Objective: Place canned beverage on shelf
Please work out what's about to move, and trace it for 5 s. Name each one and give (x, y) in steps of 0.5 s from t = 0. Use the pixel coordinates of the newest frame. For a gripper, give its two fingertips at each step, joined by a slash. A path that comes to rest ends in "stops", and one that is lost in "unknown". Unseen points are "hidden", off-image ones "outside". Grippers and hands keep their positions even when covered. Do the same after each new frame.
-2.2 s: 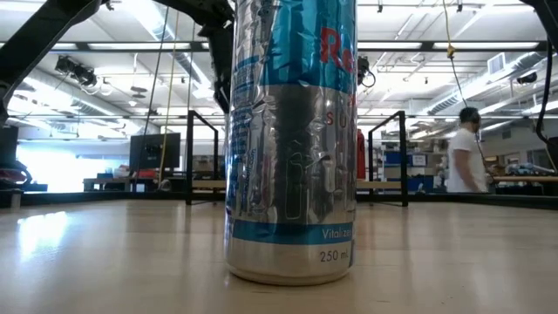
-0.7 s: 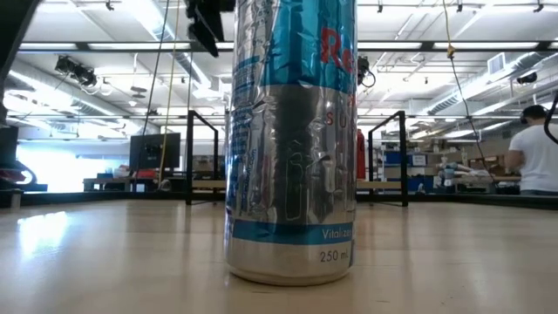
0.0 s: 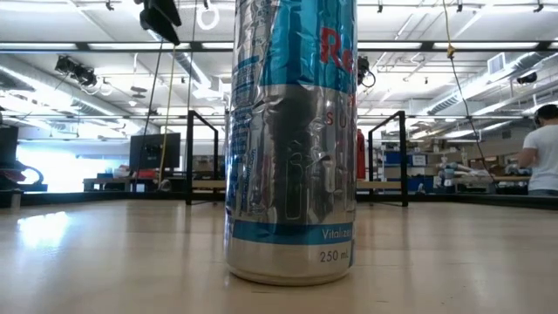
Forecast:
robot's left gripper: (179, 45)/(180, 27) (188, 59)/(189, 40) (216, 61)/(213, 42) (218, 56)/(211, 35) (217, 66)/(206, 46) (221, 66)/(212, 44) stops
robot's right gripper: outside (380, 7)/(381, 9) (364, 42)/(365, 44) (342, 61)/(343, 63) (316, 43)/(317, 46) (313, 25)/(310, 35) (320, 21)/(312, 38) (315, 14)/(307, 32) (305, 13)/(300, 29) (312, 2)/(300, 32) outside/(293, 19)

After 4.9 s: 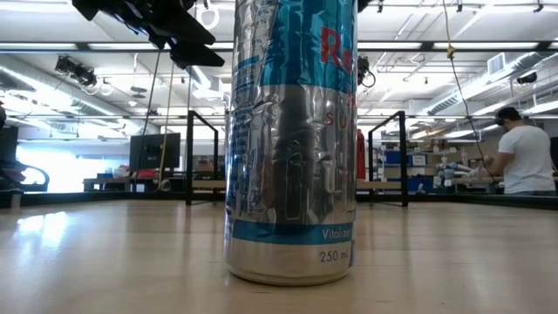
robot's right gripper: outside/(296, 25) outside/(291, 6) (288, 24)/(273, 58) (281, 56)/(272, 92) (291, 76)/(276, 107) (306, 81)/(272, 102) (311, 89)/(267, 99) (309, 92)/(265, 101) (306, 110)/(265, 120) (295, 109)/(269, 122) (309, 56)/(297, 65)

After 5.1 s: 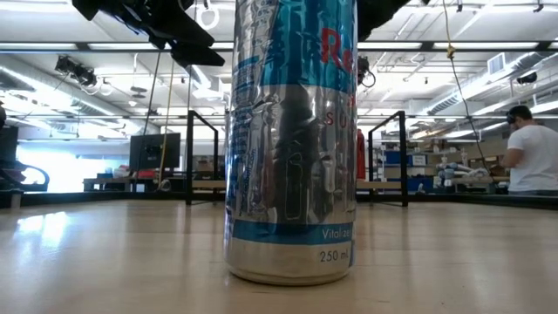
red Coca-Cola can: hidden hidden (356, 133) (361, 146) stops
robot's right gripper: (314, 49)/(304, 57) (338, 71)/(338, 76) (348, 111)/(349, 115) (354, 127)/(357, 130) (354, 129)/(357, 132) (354, 129)/(358, 133) (350, 100)/(355, 106) (363, 29)/(350, 57) outside/(337, 29) outside/(315, 11) outside

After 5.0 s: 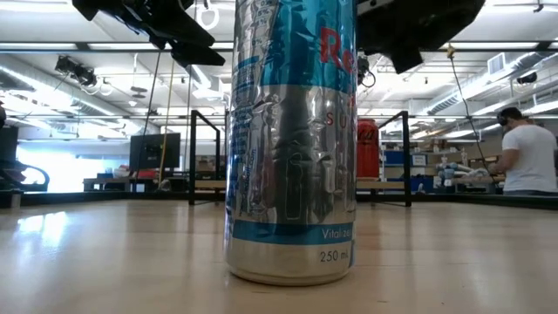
blue and silver Red Bull can: (292, 133) (292, 133) (292, 133) (292, 133) (292, 133) (292, 133) (291, 133) (288, 133) (283, 128) (267, 106) (266, 78)
robot's right gripper: outside outside outside outside outside outside outside outside/(242, 14) outside/(246, 14) outside/(262, 2) outside/(251, 16)

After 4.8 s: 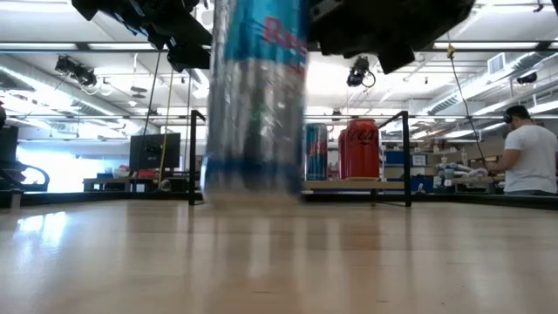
blue and silver Red Bull can: (257, 92) (279, 57) (303, 69) (314, 97) (324, 125) (325, 140) (323, 143) stops
robot's left gripper: (221, 67)/(214, 45) (220, 68)/(214, 45) (220, 68)/(213, 46) (218, 71)/(211, 49) (218, 71)/(211, 49) (218, 71)/(211, 50) (218, 71)/(210, 50) (218, 71)/(210, 50) (218, 71)/(210, 50) (214, 76)/(206, 56) (213, 77)/(205, 56)
robot's right gripper: outside/(243, 3) outside/(269, 16) (305, 25)/(297, 40) (313, 63)/(310, 76) (320, 89)/(319, 99) (321, 105)/(322, 114) (318, 109)/(320, 117) (319, 109)/(320, 119) (315, 96)/(316, 106) (315, 69)/(314, 82) outside/(325, 16)

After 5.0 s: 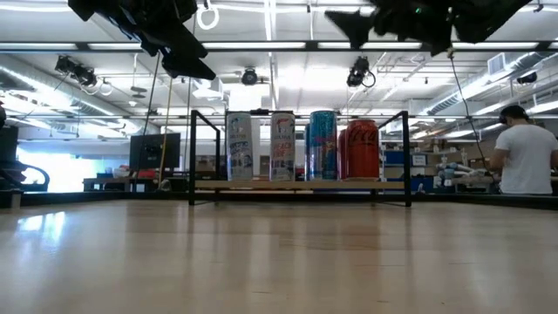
robot's right gripper: outside/(325, 16) outside outside outside outside outside outside outside outside outside outside

